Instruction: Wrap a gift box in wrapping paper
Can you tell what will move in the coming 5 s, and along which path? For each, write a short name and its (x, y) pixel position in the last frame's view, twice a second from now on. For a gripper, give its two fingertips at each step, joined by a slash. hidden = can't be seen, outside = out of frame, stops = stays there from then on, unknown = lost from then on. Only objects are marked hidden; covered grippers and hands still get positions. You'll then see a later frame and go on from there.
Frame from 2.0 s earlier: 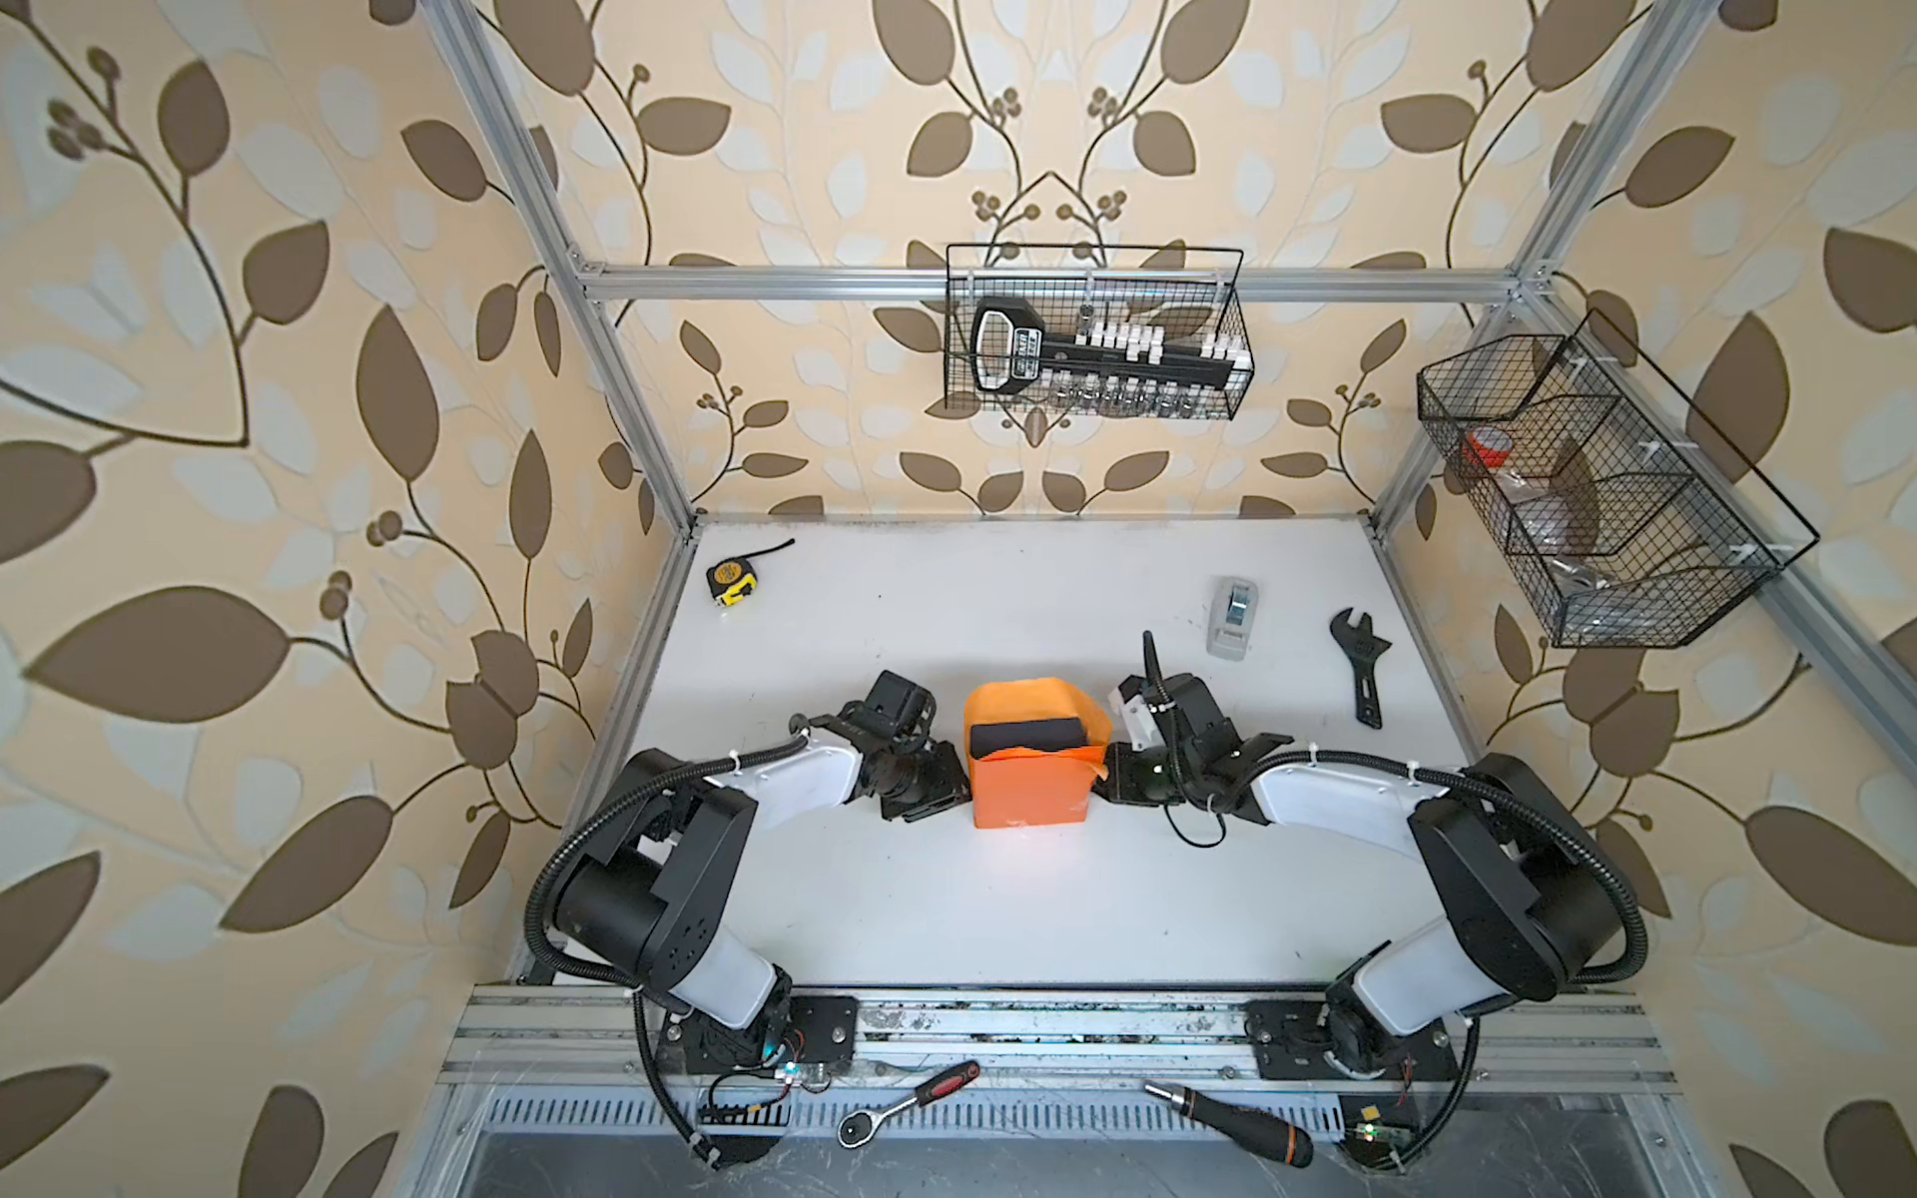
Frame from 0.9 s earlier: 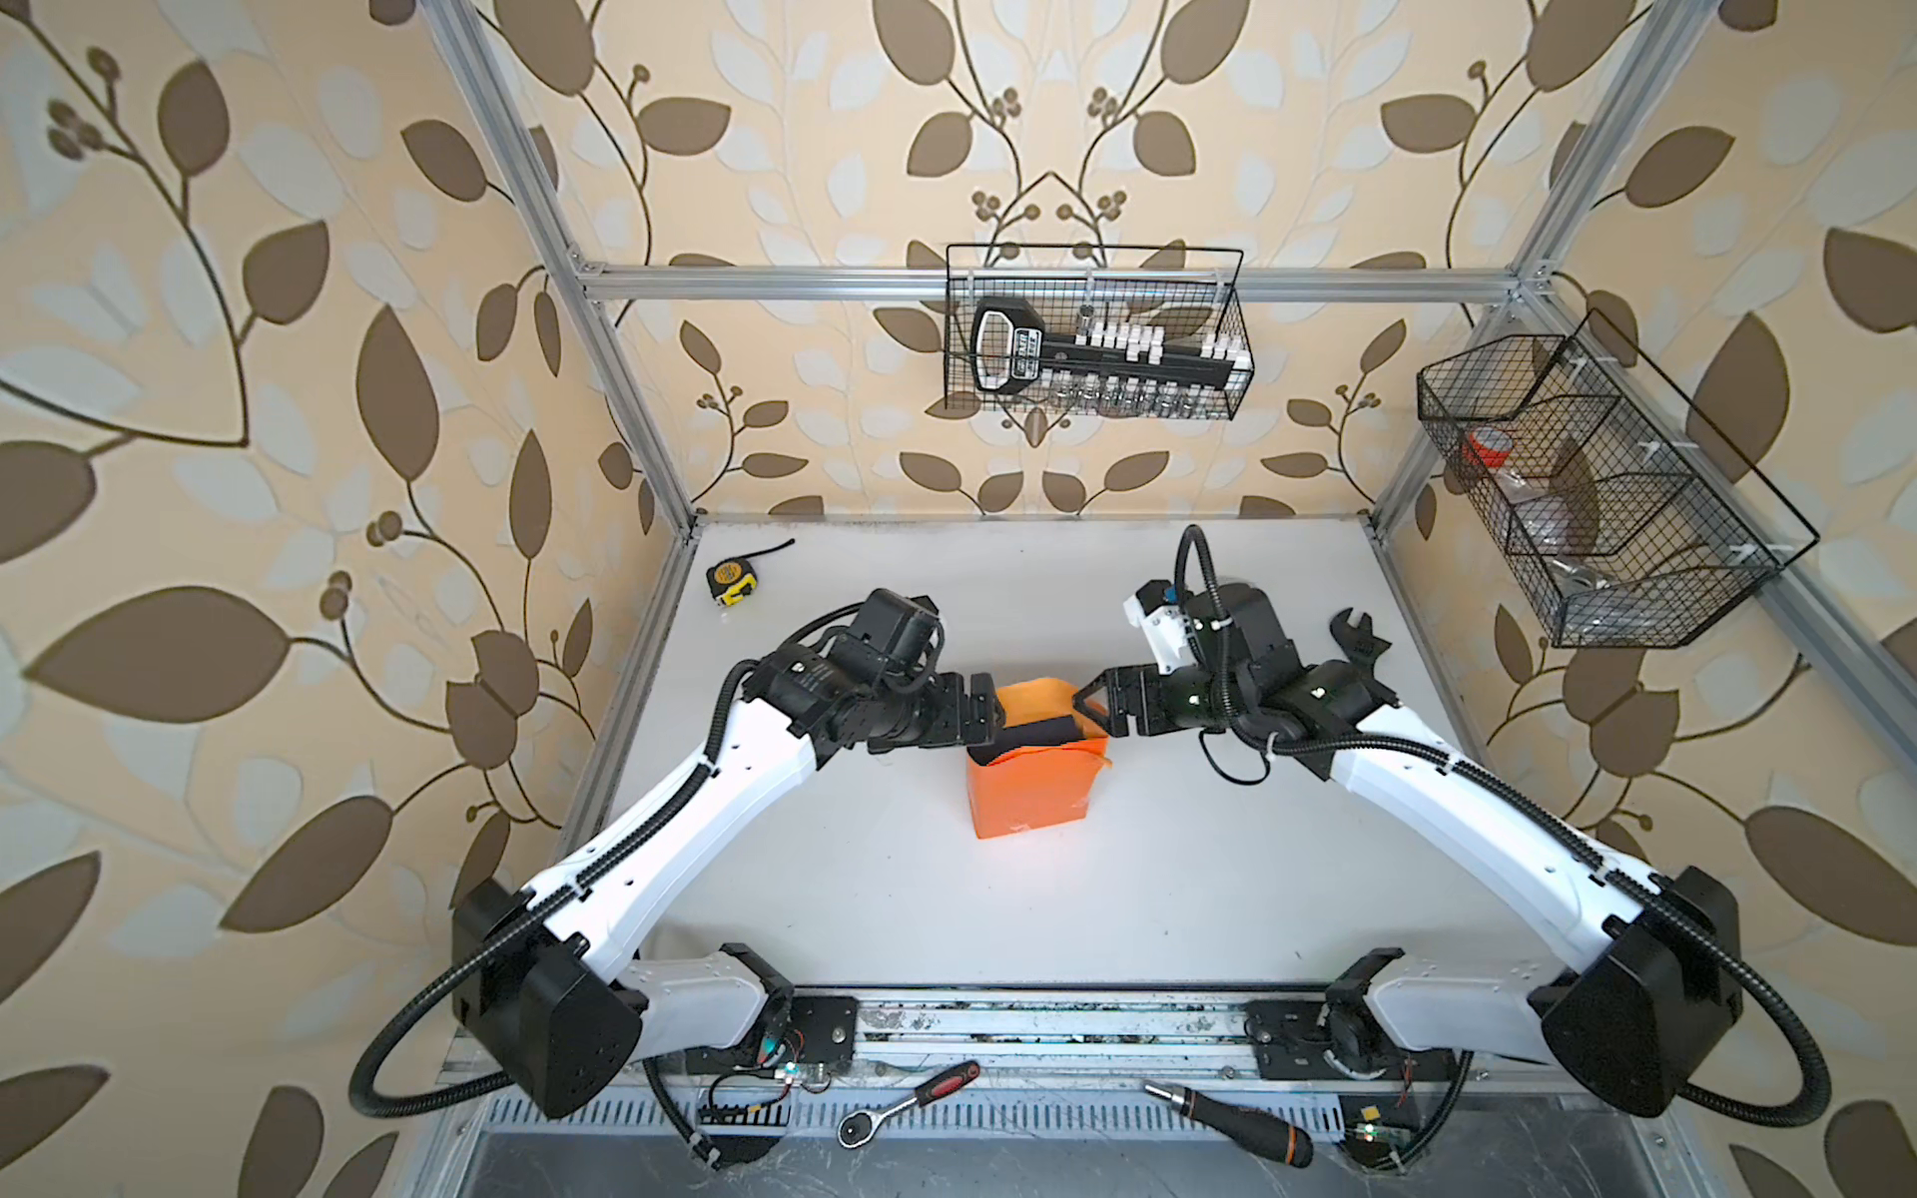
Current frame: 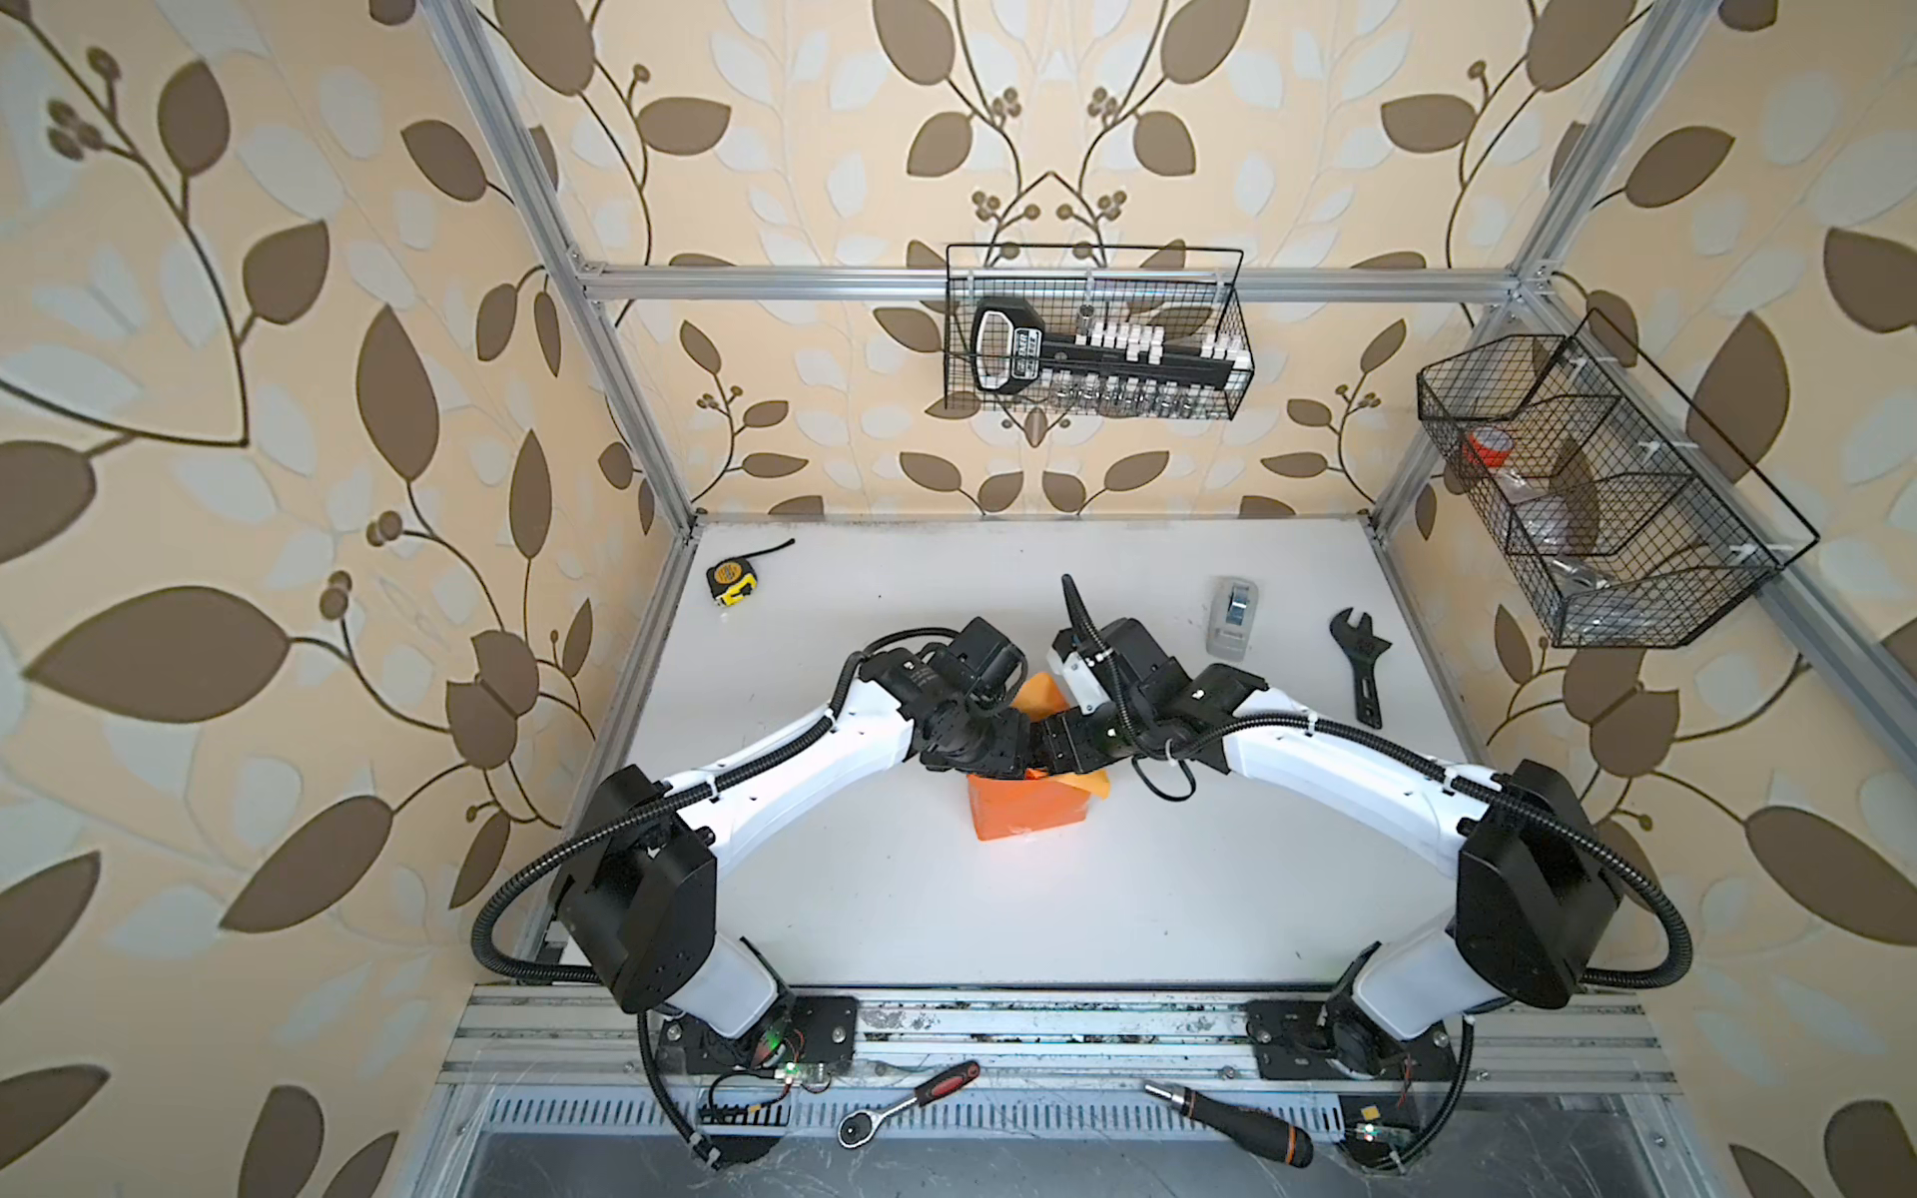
robot's left gripper: (973, 759)/(1025, 763) (954, 756)/(1030, 762) (906, 678)/(988, 676) (868, 808)/(934, 807) (920, 811)/(981, 818) (947, 781)/(1011, 789) (932, 776)/(999, 769) (933, 776)/(1000, 767) stops
robot's right gripper: (1034, 753)/(1083, 735) (1039, 749)/(1094, 729) (1116, 669)/(1174, 659) (1185, 756)/(1232, 756) (1084, 813)/(1136, 780) (1057, 748)/(1102, 718) (1050, 751)/(1087, 728) (1067, 733)/(1089, 722) (1075, 729)/(1085, 724) (1135, 686)/(1171, 682) (1080, 711)/(1112, 715)

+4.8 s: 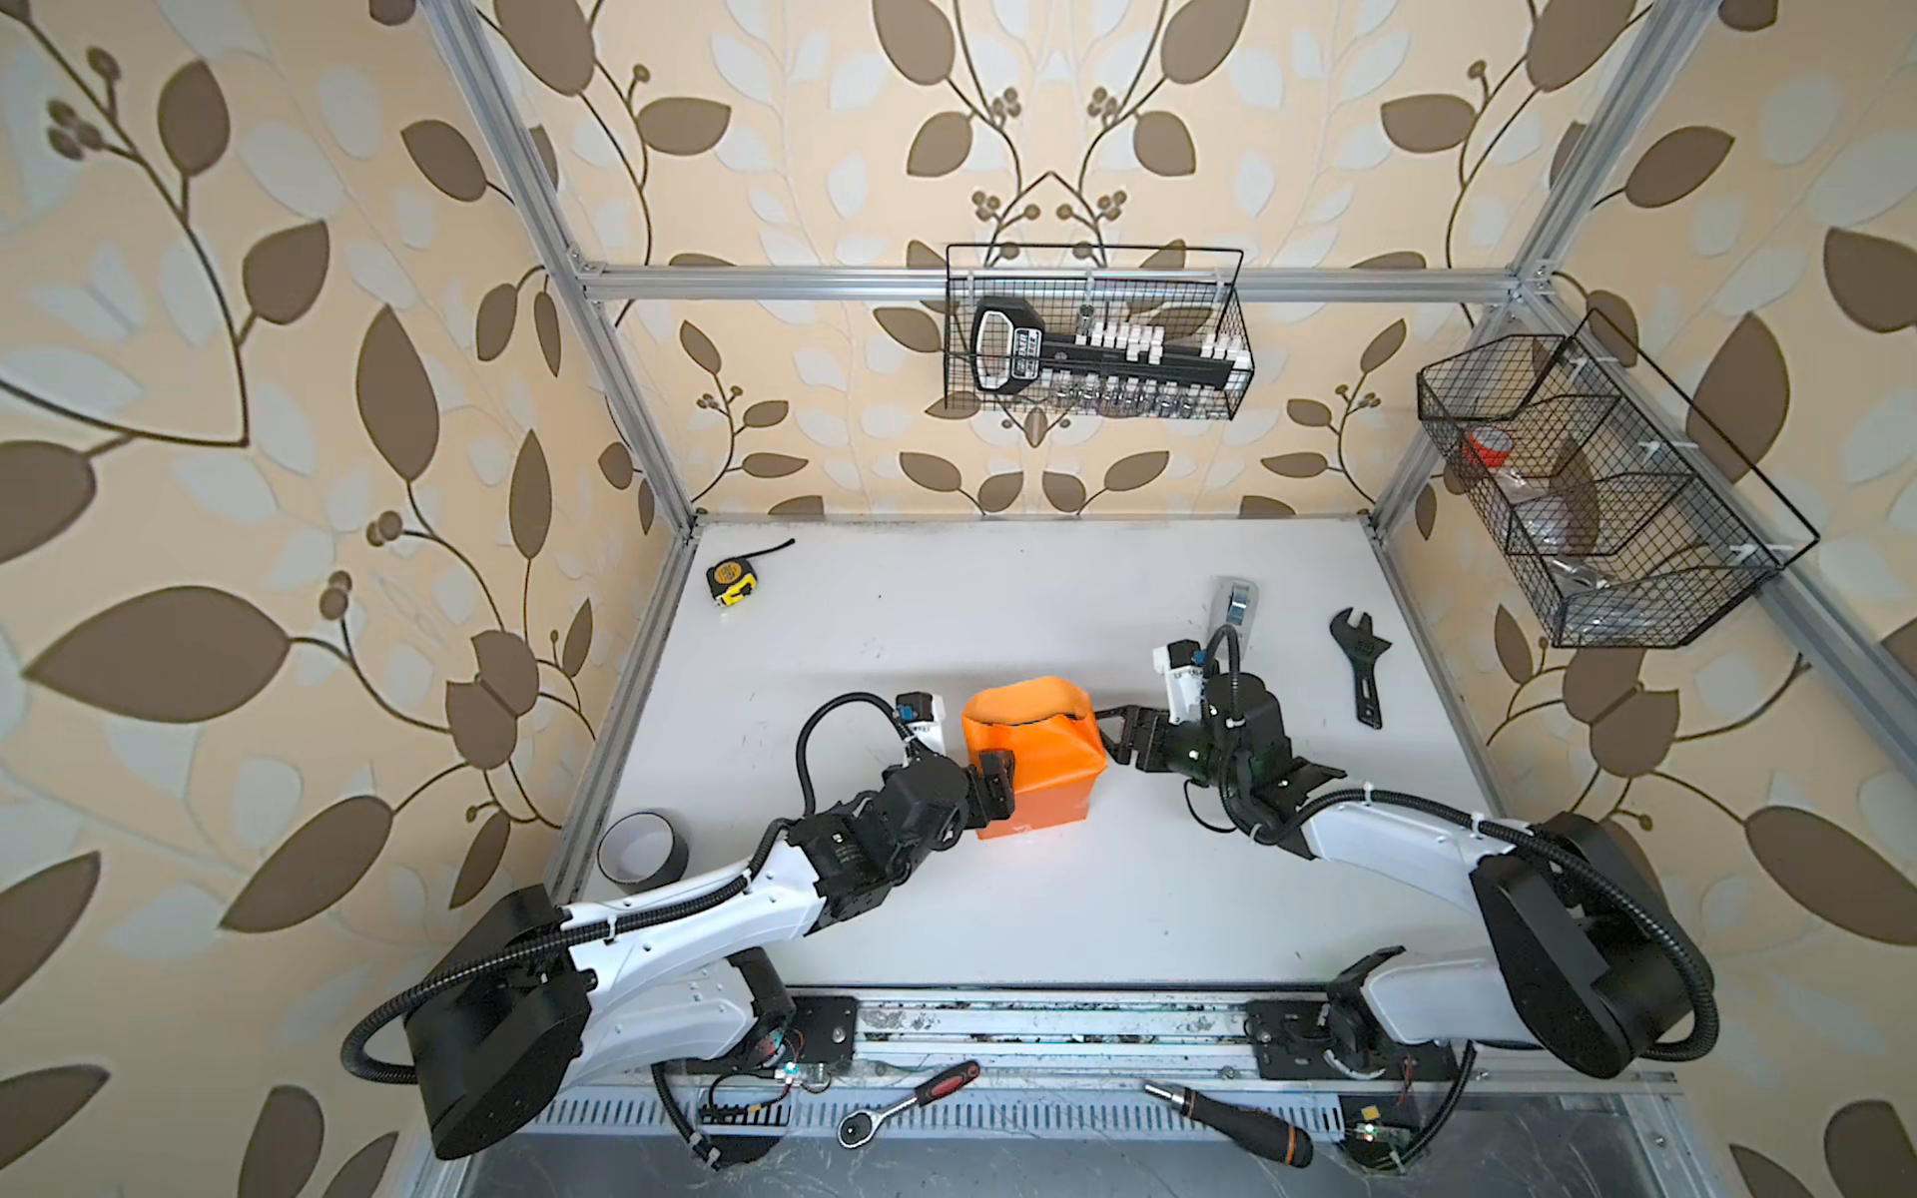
robot's left gripper: (941, 766)/(1009, 757) (942, 765)/(1010, 757) (939, 766)/(1010, 758) (859, 809)/(924, 782) (893, 822)/(939, 783) (923, 807)/(962, 770) (951, 785)/(992, 749) (942, 794)/(984, 757) (909, 783)/(948, 733) (950, 766)/(984, 716) (960, 780)/(995, 731)
robot's right gripper: (1088, 719)/(1124, 721) (1073, 729)/(1103, 733) (1066, 741)/(1096, 744) stops

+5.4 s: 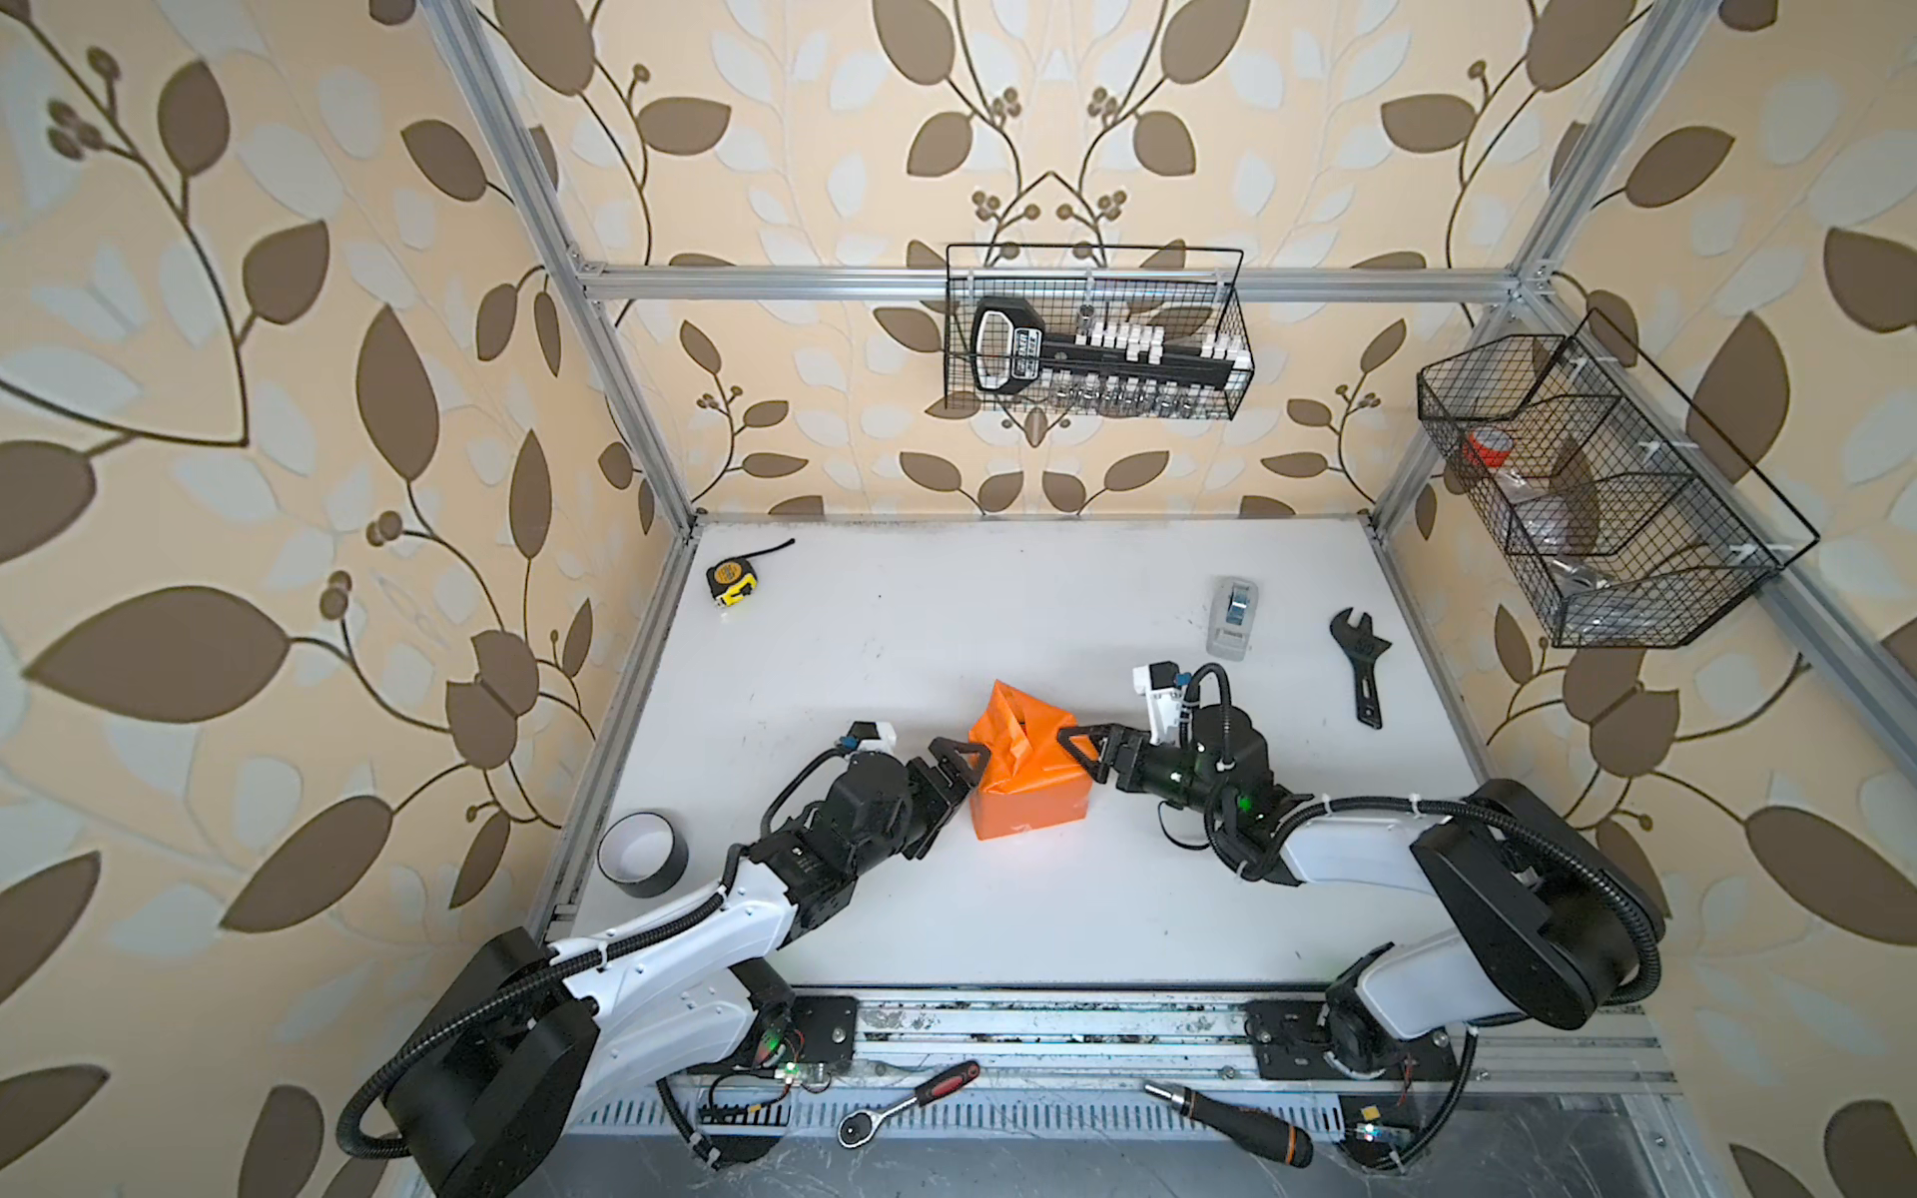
robot's left gripper: (949, 801)/(985, 752) (963, 798)/(1003, 750) (977, 796)/(1020, 751) (977, 797)/(1021, 752) (977, 797)/(1020, 752) (975, 797)/(1019, 752) (949, 751)/(1004, 714) (966, 733)/(1010, 700) (971, 738)/(1007, 706) (933, 741)/(979, 710) (967, 802)/(1019, 776)

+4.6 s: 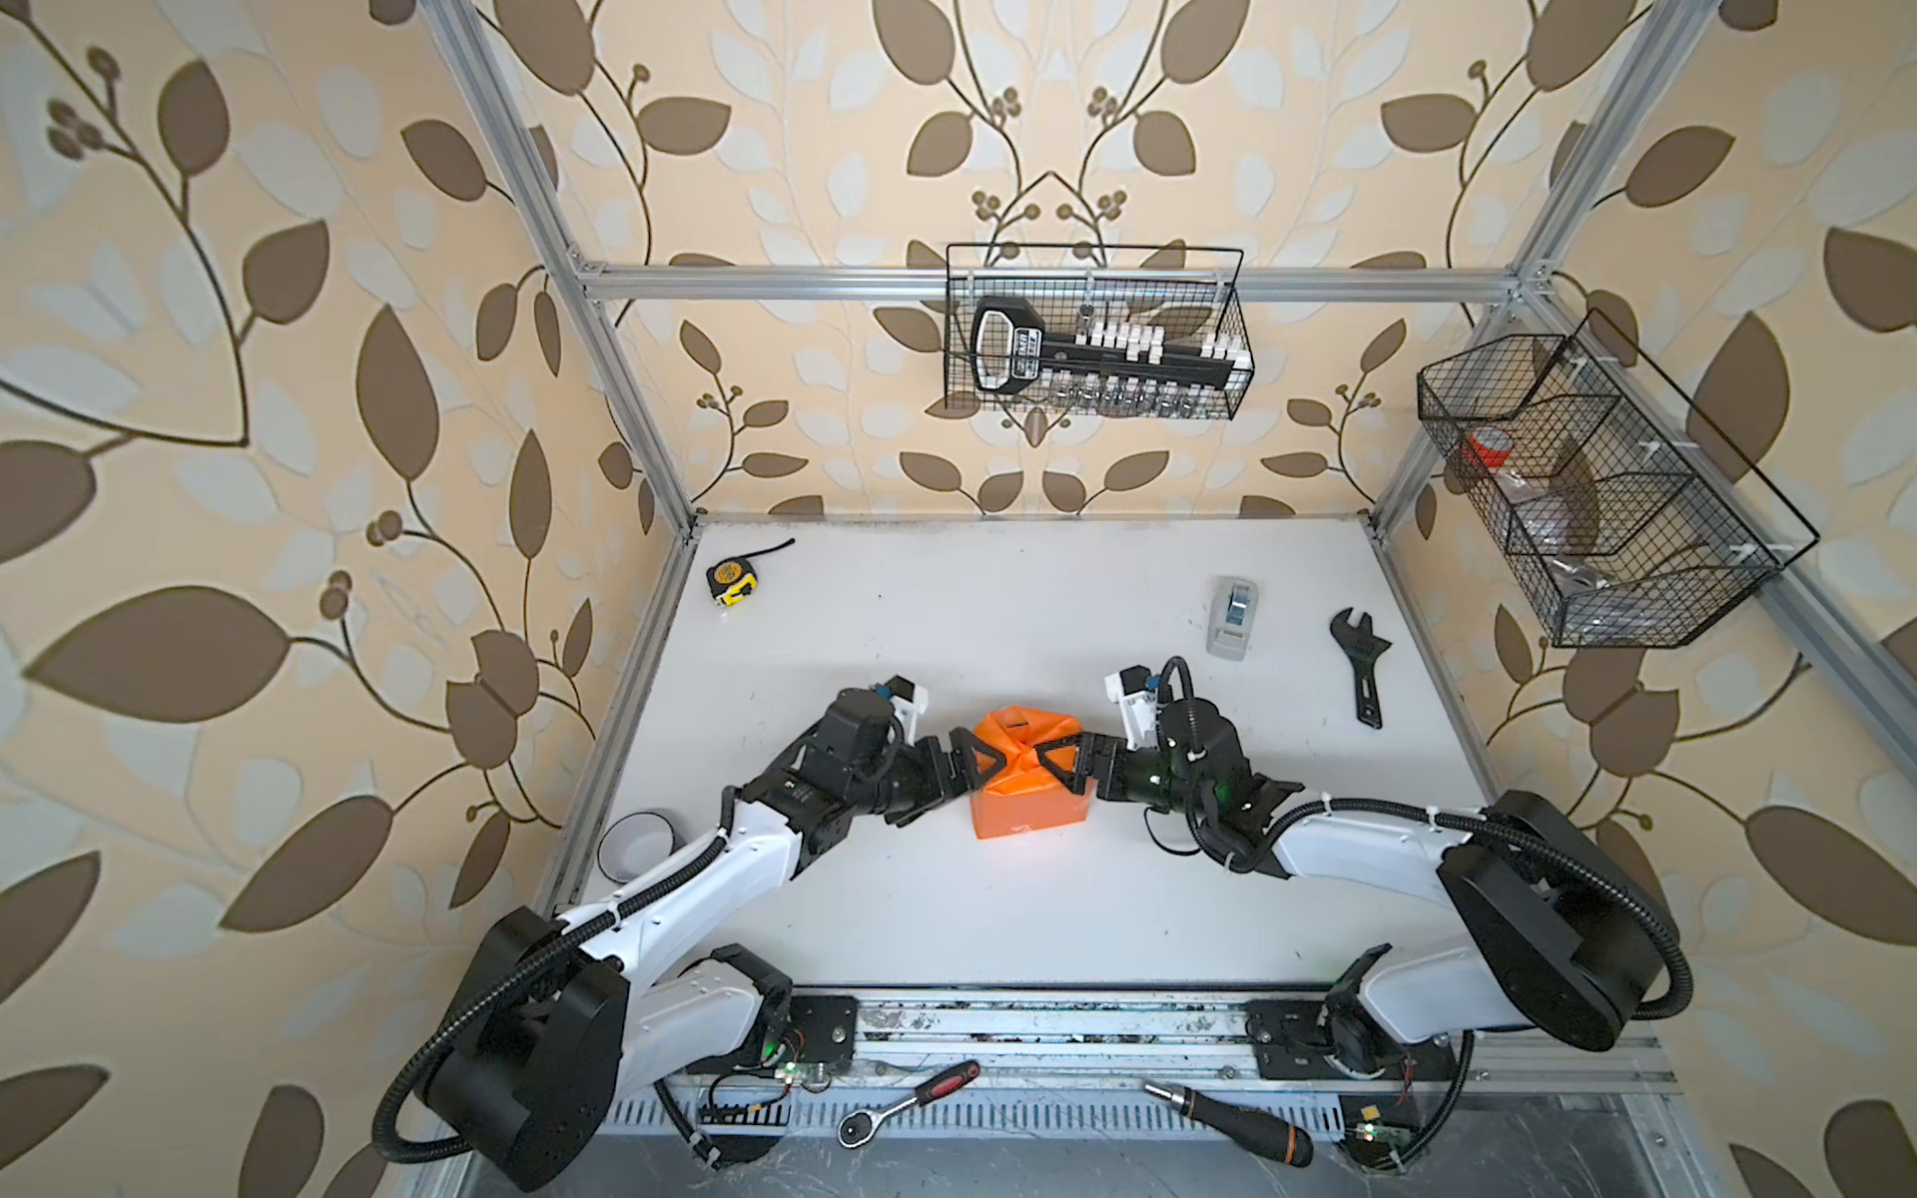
robot's left gripper: (950, 784)/(1000, 757) (968, 800)/(1021, 774) (980, 793)/(1033, 766) (981, 790)/(1034, 763) (989, 782)/(1044, 754) (1001, 783)/(1058, 758) (1009, 782)/(1066, 758) (1000, 773)/(1062, 753) (950, 692)/(1003, 670) (992, 724)/(1028, 703) (1017, 726)/(1044, 710)
robot's right gripper: (1037, 754)/(1077, 759) (1044, 759)/(1086, 765) (1049, 766)/(1094, 774) (1049, 760)/(1090, 767) (1050, 759)/(1090, 766) (1065, 764)/(1107, 771) stops

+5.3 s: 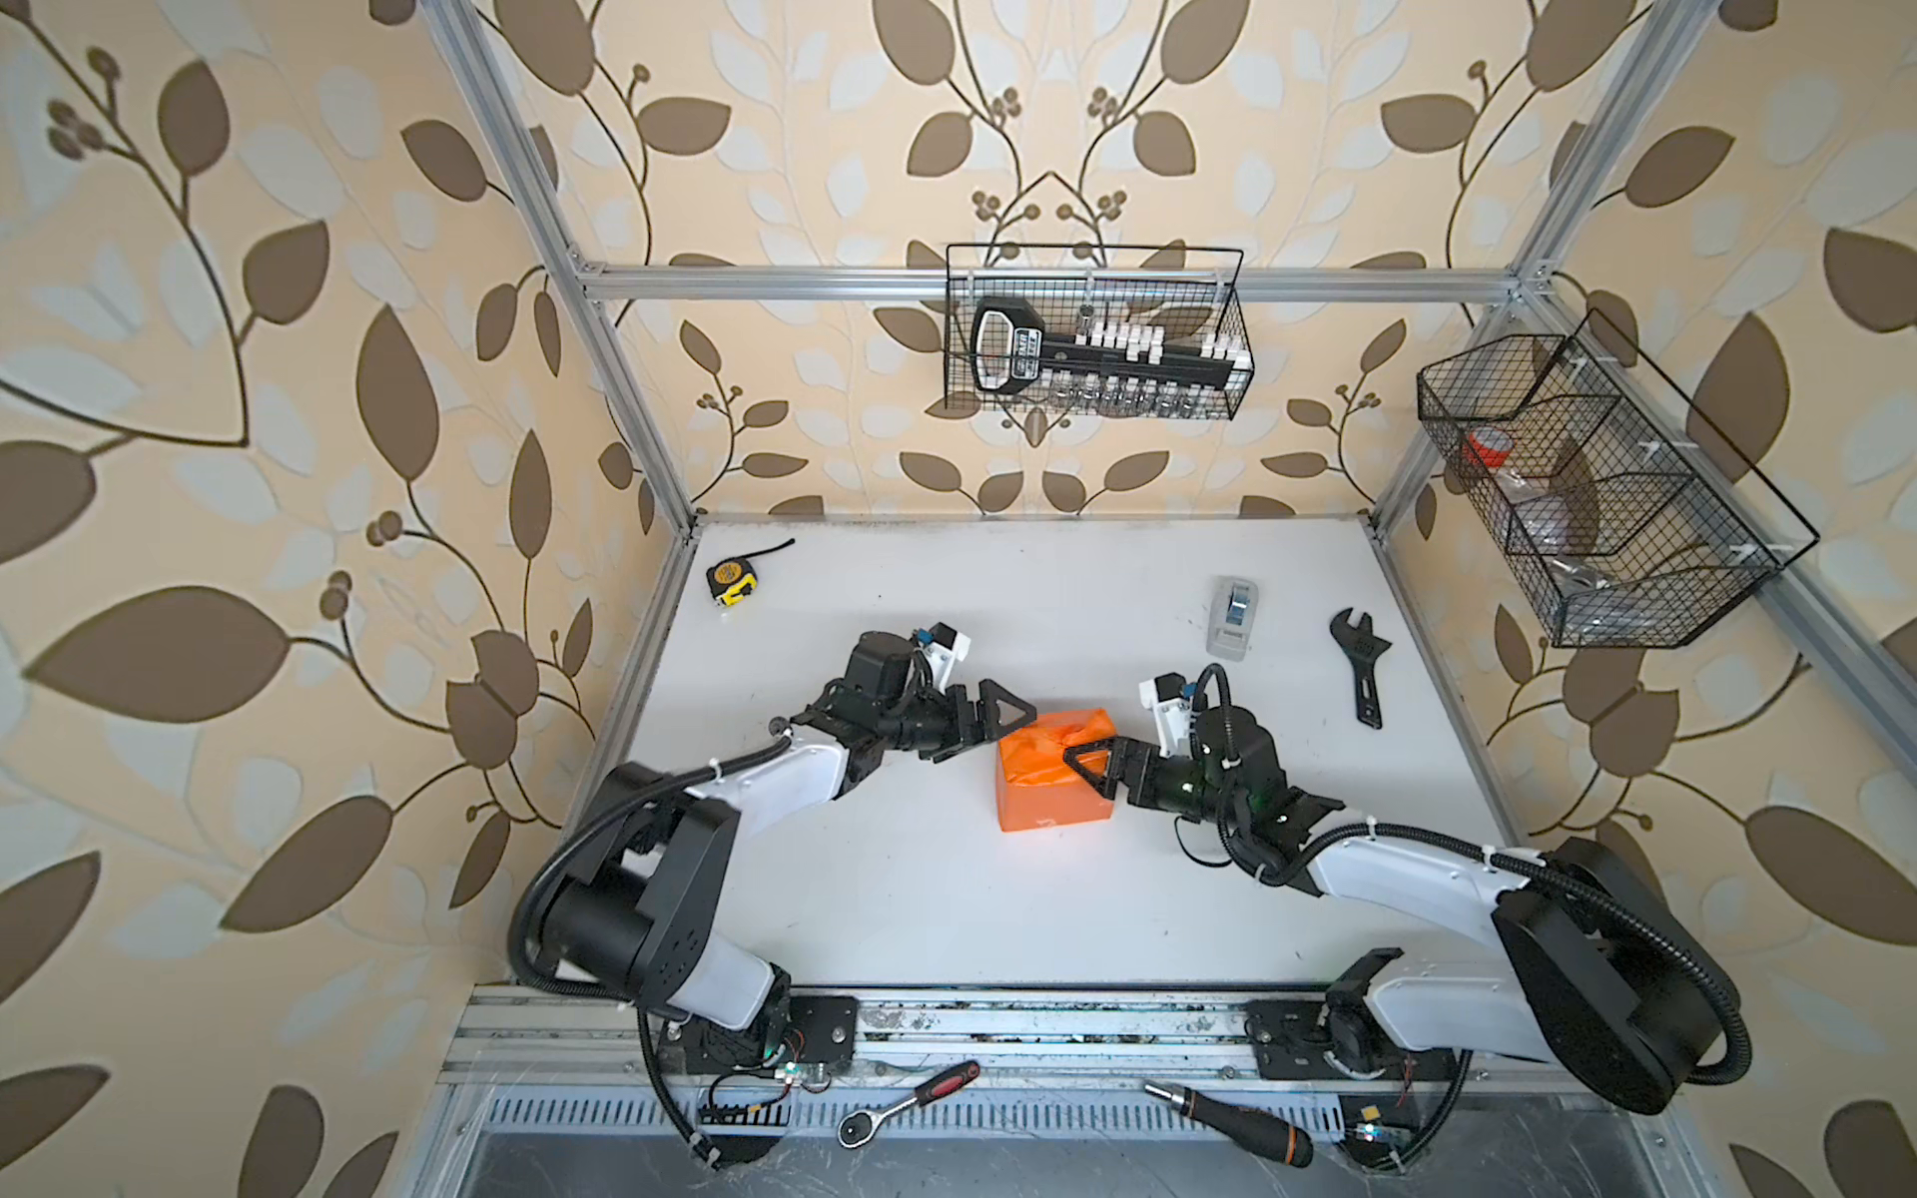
robot's left gripper: (992, 730)/(1033, 712) (1024, 716)/(1062, 744) (1026, 703)/(1054, 734) (1054, 714)/(1056, 717) (1052, 699)/(1080, 727) (963, 628)/(1009, 644) (1021, 677)/(1053, 686) (1024, 700)/(1054, 713) (1030, 717)/(1062, 744) stops
robot's right gripper: (1067, 757)/(1106, 765) (1067, 756)/(1105, 765) (1067, 756)/(1105, 765) (1068, 757)/(1105, 765) (1067, 755)/(1104, 764) (1067, 755)/(1104, 763) (1068, 755)/(1104, 764) (1068, 754)/(1104, 763) (1068, 755)/(1104, 764) (1078, 767)/(1119, 774) (1103, 738)/(1149, 752)

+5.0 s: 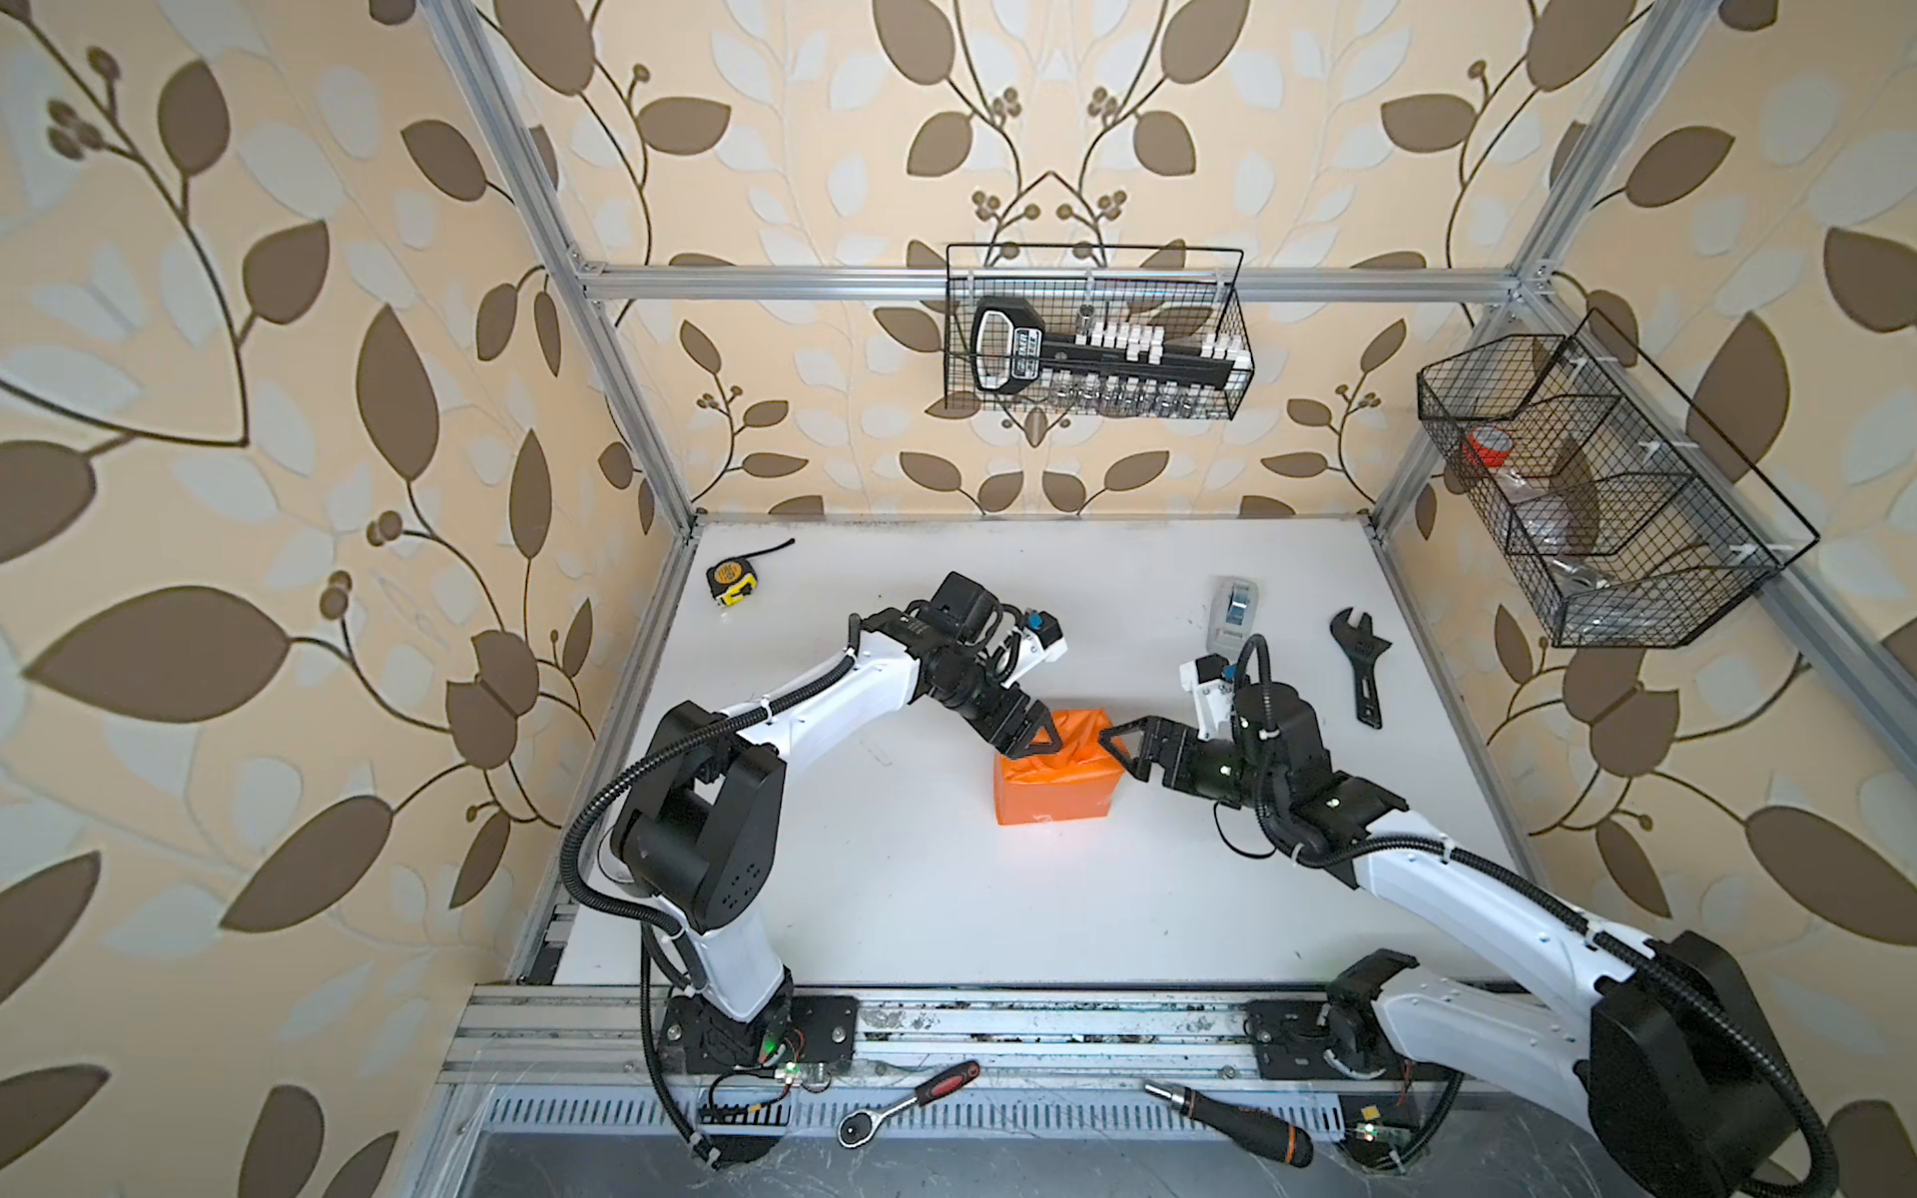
robot's right gripper: (1103, 738)/(1149, 752) (1080, 717)/(1125, 734) (1093, 739)/(1134, 754) (1092, 737)/(1131, 752) (1111, 673)/(1150, 692) (1221, 612)/(1242, 631) (1231, 614)/(1250, 629) (1227, 625)/(1246, 638) (1227, 618)/(1244, 631) stops

